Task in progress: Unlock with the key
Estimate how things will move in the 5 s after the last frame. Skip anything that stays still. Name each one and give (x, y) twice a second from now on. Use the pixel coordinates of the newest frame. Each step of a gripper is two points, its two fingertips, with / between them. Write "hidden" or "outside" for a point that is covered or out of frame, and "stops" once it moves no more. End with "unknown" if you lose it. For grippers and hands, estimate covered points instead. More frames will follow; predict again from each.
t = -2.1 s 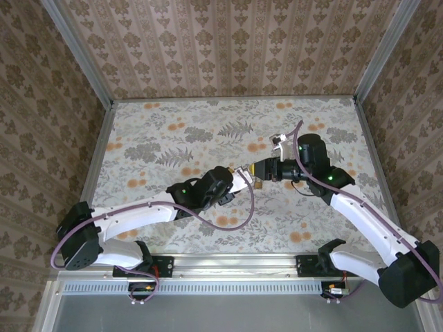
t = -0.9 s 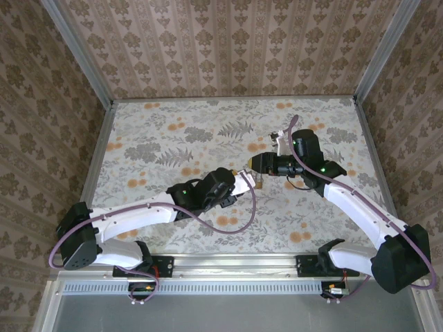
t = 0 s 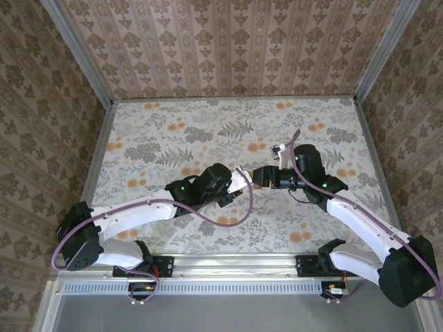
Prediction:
robot's left gripper: (234, 178)/(239, 187) (234, 177)/(239, 186) (234, 177)/(239, 185) (235, 177)/(240, 185) (232, 178)/(236, 187) (233, 184)/(235, 193) (228, 193)/(230, 202) (238, 190)/(240, 199) (241, 193)/(243, 202) (239, 183)/(244, 204) (221, 175)/(229, 185)
robot's right gripper: (249, 176)/(255, 177) (248, 178)/(255, 178) (250, 179)/(257, 180) (247, 177)/(254, 179) (249, 175)/(256, 177) (258, 178)/(265, 182) (250, 189)/(255, 193) (243, 193)/(247, 195) (243, 193)/(245, 194) (247, 191)/(248, 192) (251, 182)/(253, 182)

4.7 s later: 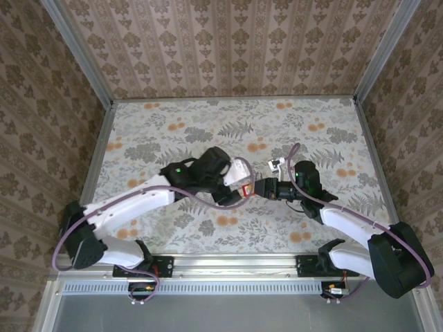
red padlock: (244, 191) (246, 177) (245, 168) (245, 166) (244, 164) (245, 162) (247, 161) (250, 160) (246, 169) (245, 171) (244, 172)
robot's left gripper: (229, 174)/(238, 195) (222, 172)/(229, 178) (227, 161)/(229, 163) (228, 164)/(230, 166) (234, 166)/(235, 167) (233, 164)/(233, 165) (231, 163)/(231, 163) (217, 159)/(225, 165) (227, 162)/(242, 186) (224, 161)/(235, 178) (227, 170)/(229, 173)
robot's right gripper: (248, 187)/(250, 188) (252, 174)/(253, 174) (251, 165)/(252, 165) (251, 163)/(252, 163) (250, 161)/(251, 161) (251, 160)/(252, 159) (253, 159)/(254, 159) (256, 158)/(257, 158) (250, 167)/(252, 168) (250, 169)/(251, 170) (248, 170)/(250, 171)

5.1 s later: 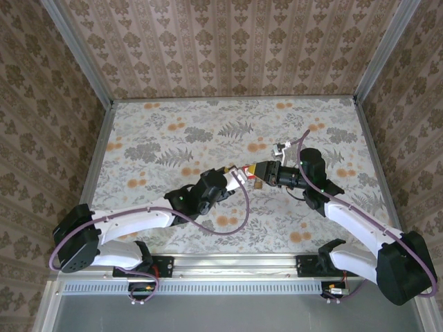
red padlock: (244, 172) (237, 169) (229, 166) (221, 163) (220, 168) (221, 173) (222, 174) stops
robot's left gripper: (227, 171)/(228, 171) (224, 171)/(226, 173) (207, 177)/(214, 183) (191, 168)/(199, 172) (191, 168)/(198, 172) (192, 169)/(198, 172) (193, 169)/(200, 173) (194, 168)/(201, 173) (197, 168)/(205, 173) (198, 167)/(213, 176) (198, 170)/(213, 179)
robot's right gripper: (248, 170)/(250, 171) (246, 169)/(248, 171) (236, 165)/(238, 167) (224, 159)/(226, 161) (221, 163)/(224, 165) (224, 170)/(227, 172) (225, 171)/(227, 174) (228, 169)/(234, 175) (244, 164)/(252, 171) (259, 159)/(272, 161) (253, 168)/(265, 166)

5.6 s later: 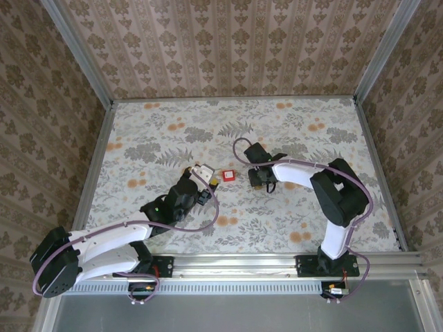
small brass padlock: (260, 185) (264, 192) stops
robot's left gripper: (198, 170)/(213, 179) (200, 171)/(215, 180) (202, 171)/(216, 181) (202, 171)/(216, 180) (204, 169)/(218, 179) stops
robot's right gripper: (255, 179)/(267, 177) (261, 187)/(274, 184) (264, 190)/(280, 195) (257, 187)/(272, 194) (250, 180)/(264, 185) (274, 155)/(283, 157) (285, 157)/(292, 159) (286, 162)/(292, 164) (287, 166)/(293, 168) (291, 167)/(292, 167) (291, 168)/(292, 168)

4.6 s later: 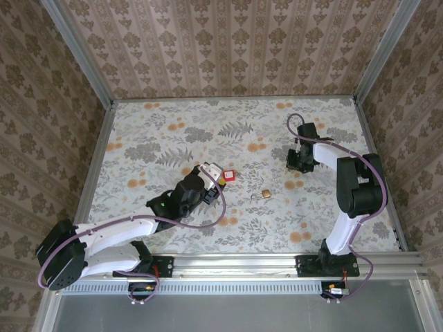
small silver key: (291, 168) (290, 168) (287, 167) (273, 165) (259, 162) (254, 164) stops
robot's left gripper: (207, 169)/(221, 179) (207, 169)/(221, 179) (207, 168)/(221, 178) (215, 170)/(226, 179) (229, 171)/(239, 181) (245, 165)/(254, 175) (247, 161)/(255, 169) (249, 162)/(254, 169) (252, 160)/(256, 165) (254, 163)/(255, 165) (253, 164)/(254, 165)
robot's right gripper: (291, 167)/(292, 167) (291, 168)/(292, 169) (290, 162)/(291, 162) (276, 159)/(276, 159) (261, 152)/(262, 152) (256, 157)/(256, 157) stops

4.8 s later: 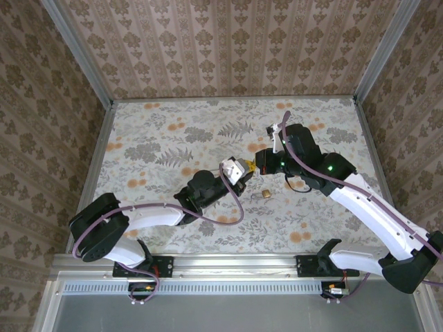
small silver key: (254, 163) (248, 158) (241, 165) (240, 169) (241, 172) (242, 173) (243, 173) (246, 171) (257, 167) (277, 169) hidden
robot's left gripper: (254, 164)/(254, 165) (246, 161)/(246, 161) (240, 170)/(240, 171) (238, 175)/(239, 176) (240, 178)/(241, 179) (242, 178)/(242, 179) (242, 178)/(243, 179) (229, 171)/(237, 186) (233, 181)/(242, 197) (256, 180)/(263, 196) (269, 189)/(271, 197)
robot's right gripper: (256, 158)/(256, 158) (261, 153)/(265, 152) (251, 160)/(256, 157) (245, 166)/(248, 162) (241, 170)/(243, 167) (241, 171)/(242, 169) (242, 170)/(242, 170) (248, 166)/(248, 166) (258, 163)/(258, 162) (287, 162)/(287, 162) (305, 165)/(305, 165)

